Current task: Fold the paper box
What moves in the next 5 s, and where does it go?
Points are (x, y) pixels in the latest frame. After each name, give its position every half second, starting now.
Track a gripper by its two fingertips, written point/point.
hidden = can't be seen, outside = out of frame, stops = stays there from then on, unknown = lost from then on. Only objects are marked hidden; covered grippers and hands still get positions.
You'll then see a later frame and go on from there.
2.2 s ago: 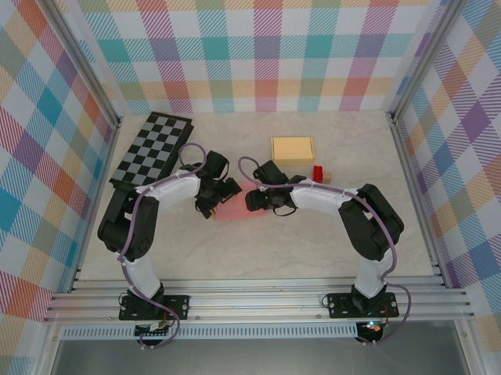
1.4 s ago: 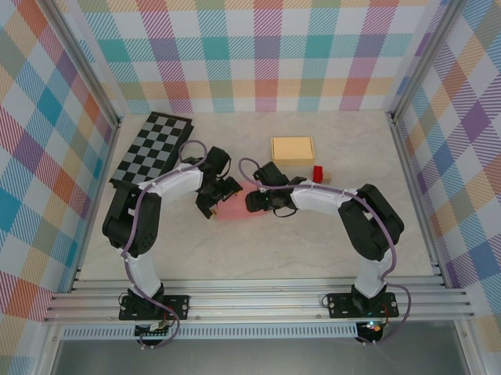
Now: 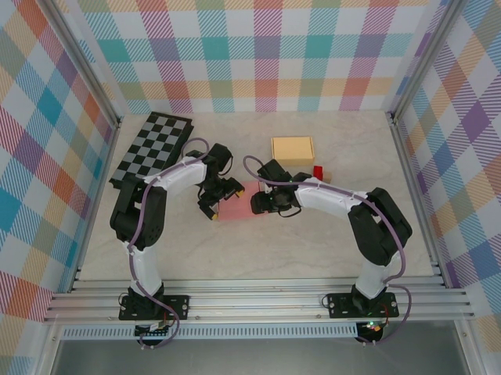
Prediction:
robot's right gripper: (256, 208)/(270, 206) (254, 209)/(269, 207) (253, 212)/(268, 211) (252, 213)/(261, 215) stops

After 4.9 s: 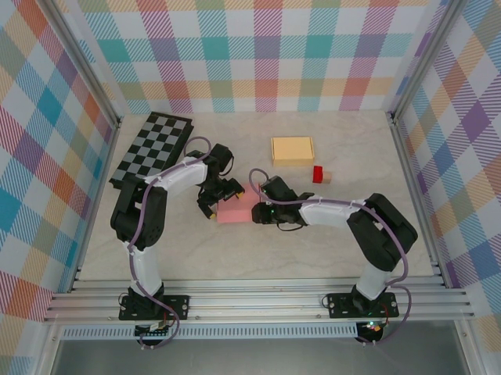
robot's left gripper: (215, 215)/(236, 199) (215, 215)/(236, 199) (215, 215)/(236, 199) (215, 213)/(236, 198) (214, 211)/(235, 196) (214, 206)/(236, 191) (221, 174)/(245, 166) (223, 176)/(241, 171) (222, 196)/(241, 187) (227, 180)/(247, 175) (237, 189)/(256, 187)
robot's right gripper: (256, 215)/(264, 215) (257, 215)/(266, 215) (258, 215)/(266, 215) (259, 212)/(267, 209) (258, 209)/(268, 204) (265, 205)/(277, 203) (266, 212)/(278, 212) (260, 214)/(265, 215) (266, 210)/(270, 212) (272, 210)/(275, 211) (268, 207)/(271, 209)

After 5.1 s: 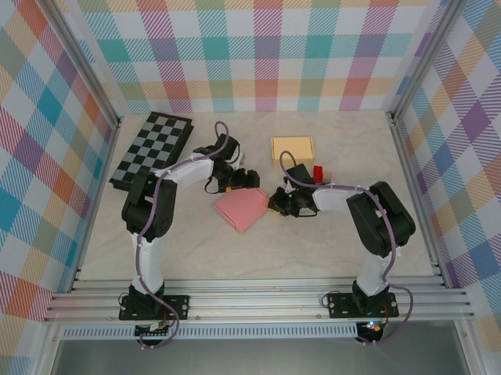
pink paper box: (243, 206) (247, 205) (252, 196) (252, 202) (253, 209) (253, 209) (253, 209) (253, 205) stops
robot's left gripper: (237, 190)/(257, 187) (244, 192)/(263, 187) (250, 184)/(268, 177) (246, 188)/(268, 184) (227, 194)/(250, 189) (226, 224)/(247, 219) (233, 224)/(254, 217) (234, 220)/(255, 210) (232, 217)/(253, 207) (218, 209)/(242, 202) (209, 228)/(230, 215)
robot's right gripper: (268, 207)/(271, 208) (268, 199)/(271, 200) (273, 188)/(276, 189) (275, 195)/(278, 196) (279, 195)/(283, 197) (278, 231)/(282, 232) (268, 233)/(272, 234) (259, 225)/(263, 227) (259, 222)/(263, 223) (267, 221)/(276, 223) (263, 176)/(279, 170)

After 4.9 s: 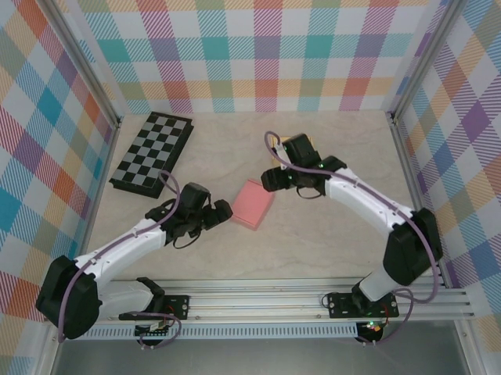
pink paper box: (253, 205) (254, 205) (254, 205) (255, 204) (255, 191) (250, 171) (243, 158) (238, 158) stops
robot's left gripper: (206, 224)/(228, 212) (223, 225)/(240, 208) (231, 222)/(244, 207) (235, 221)/(245, 210) (234, 205)/(243, 198) (231, 168)/(239, 162) (223, 155)/(231, 149) (216, 158)/(230, 151) (196, 149)/(216, 139) (168, 160)/(193, 150) (148, 196)/(177, 191)
robot's right gripper: (266, 181)/(283, 176) (258, 190)/(269, 181) (257, 192)/(267, 183) (257, 196)/(266, 188) (264, 191)/(274, 189) (259, 160)/(271, 161) (251, 151)/(262, 152) (248, 155)/(261, 156) (259, 149)/(274, 149) (289, 173)/(311, 170) (320, 187)/(351, 184)

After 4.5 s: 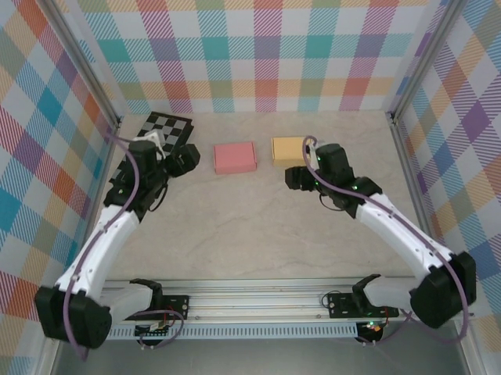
robot's left gripper: (169, 160)/(193, 149) (148, 195)/(177, 190) (143, 196)/(173, 192) (144, 196)/(174, 192) (146, 197)/(176, 193) (144, 199)/(174, 193) (148, 202)/(175, 191) (140, 203)/(167, 192) (152, 195)/(179, 189) (154, 184)/(180, 180) (155, 185)/(181, 182)
robot's right gripper: (289, 173)/(310, 170) (319, 187)/(350, 184) (345, 181)/(374, 185) (355, 179)/(380, 189) (332, 184)/(357, 183) (328, 179)/(352, 177) stops

